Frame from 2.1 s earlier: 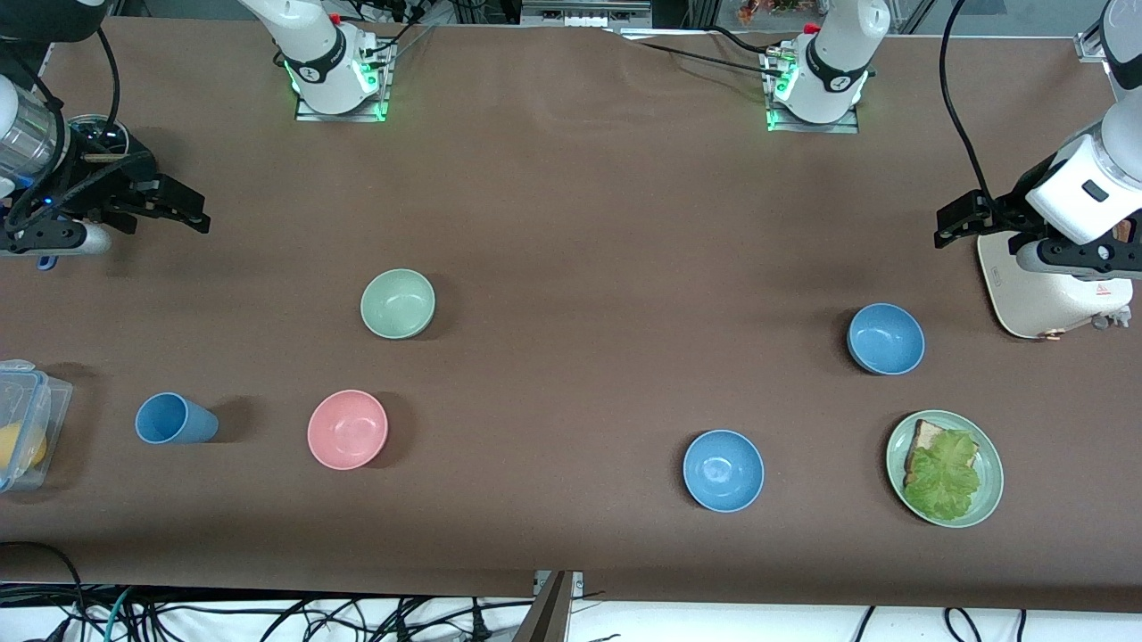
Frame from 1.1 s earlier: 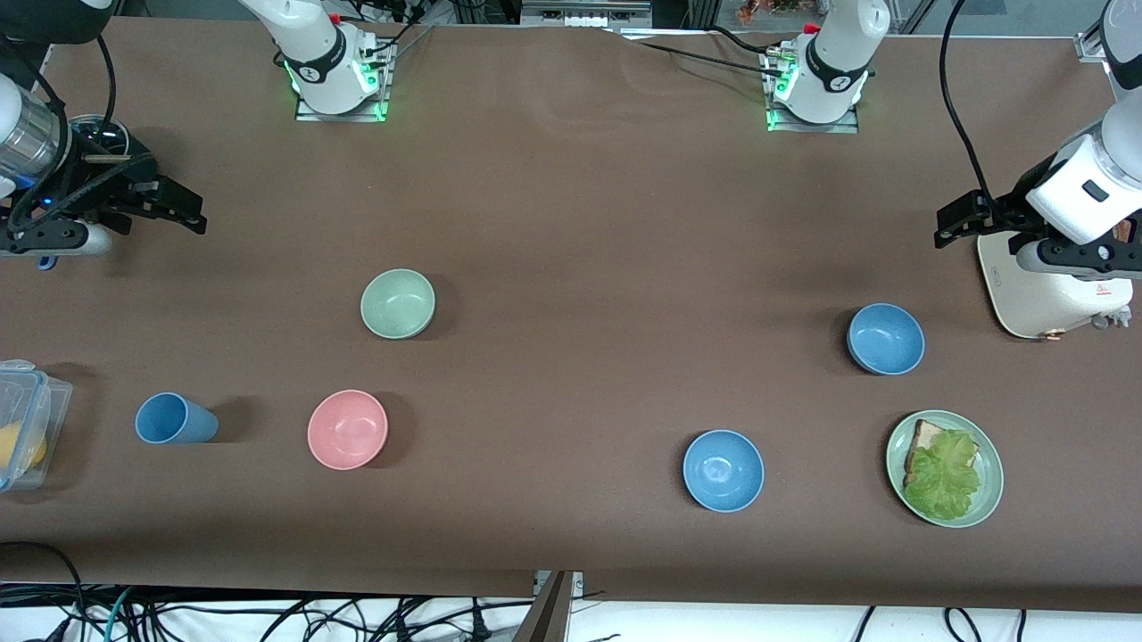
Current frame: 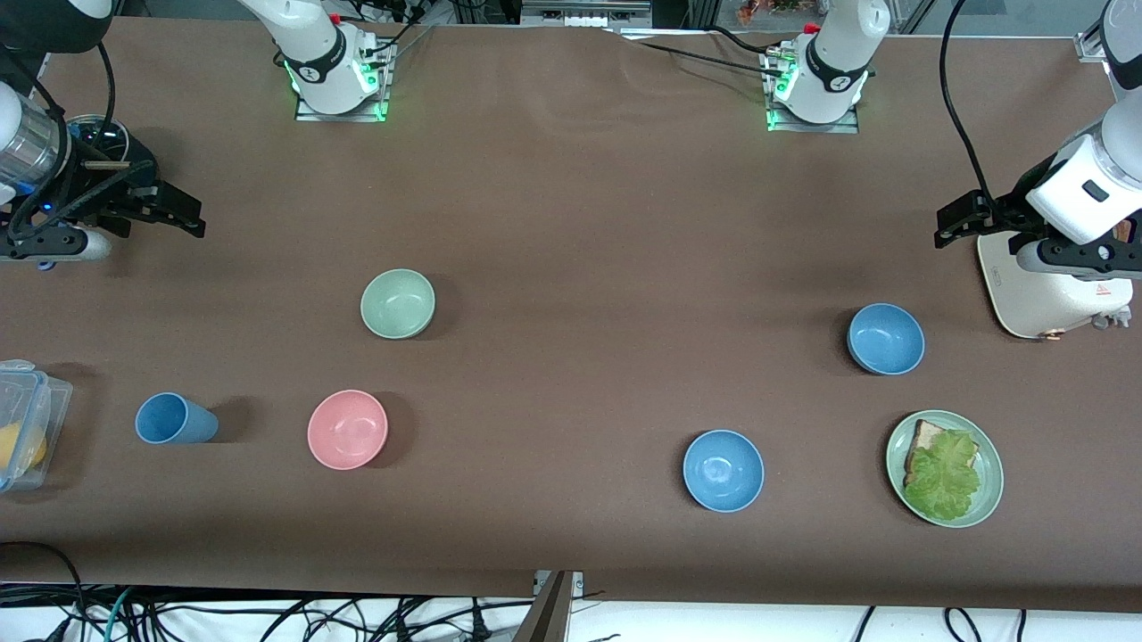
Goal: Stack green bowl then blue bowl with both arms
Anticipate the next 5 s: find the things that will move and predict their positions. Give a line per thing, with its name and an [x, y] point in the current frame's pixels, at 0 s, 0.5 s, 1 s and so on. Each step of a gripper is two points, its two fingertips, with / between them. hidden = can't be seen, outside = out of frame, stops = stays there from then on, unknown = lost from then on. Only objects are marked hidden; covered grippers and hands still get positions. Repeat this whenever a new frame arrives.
green bowl: [398, 303] [398, 303] [398, 303] [398, 303] [398, 303] [398, 303] [398, 303] [399, 303] [440, 297] [522, 288] [594, 287]
robot's right gripper: [132, 231]/[200, 231] [132, 231]/[200, 231] [141, 249]/[208, 249] [218, 281]/[277, 277] [300, 315]/[353, 307] [330, 314]/[377, 308] [341, 306]/[383, 302] [362, 304]/[378, 303] [383, 301]/[386, 301] [481, 287]/[484, 287] [568, 283]/[570, 283]

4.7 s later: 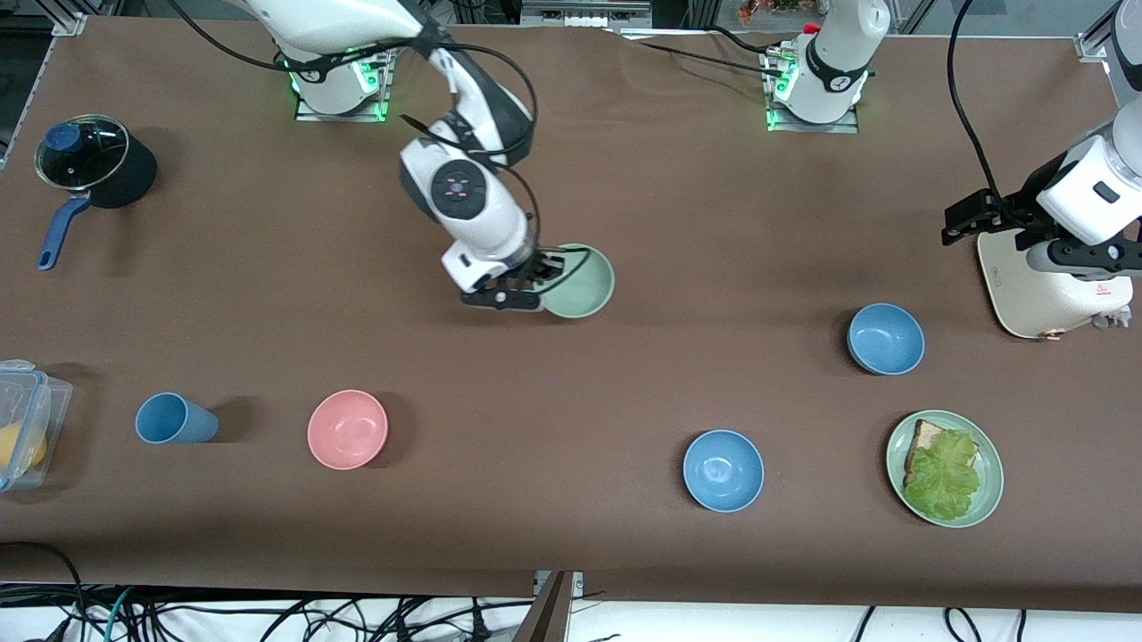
green bowl: [576, 282] [611, 292] stops
robot's left gripper: [946, 238]/[1014, 242] [949, 236]/[1016, 239] [950, 236]/[1017, 239] [950, 235]/[1017, 239] [948, 232]/[1015, 235] [918, 250]/[979, 253] [918, 301]/[974, 303] [910, 327]/[961, 332] [892, 332]/[941, 337] [895, 338]/[942, 344] [892, 340]/[936, 346]
robot's right gripper: [537, 280]/[540, 280] [576, 288]/[578, 289] [578, 289]/[590, 290] [535, 300]/[580, 308] [398, 332]/[451, 341] [278, 292]/[339, 297] [182, 250]/[246, 251] [147, 233]/[213, 235] [145, 230]/[211, 232] [133, 234]/[198, 238] [132, 247]/[198, 249]

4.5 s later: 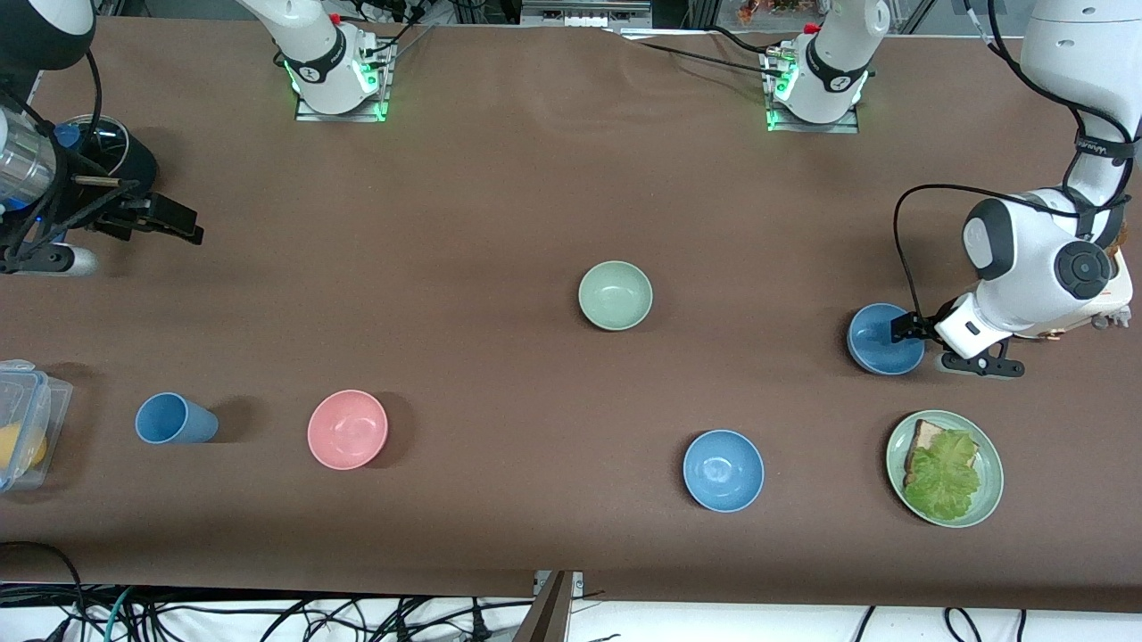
blue bowl: [885, 339] [883, 339] [881, 339] [871, 333] [846, 319] [779, 302] [699, 284] [655, 280] [637, 286] [619, 291] [616, 292]
robot's left gripper: [895, 337]/[943, 343] [892, 340]/[938, 346] [902, 343]/[922, 345] [912, 343]/[915, 343] [895, 326]/[897, 327] [791, 297]/[794, 297] [738, 279]/[741, 279] [673, 278]/[676, 278] [656, 287]/[658, 287] [640, 285]/[656, 283] [671, 275]/[722, 266]

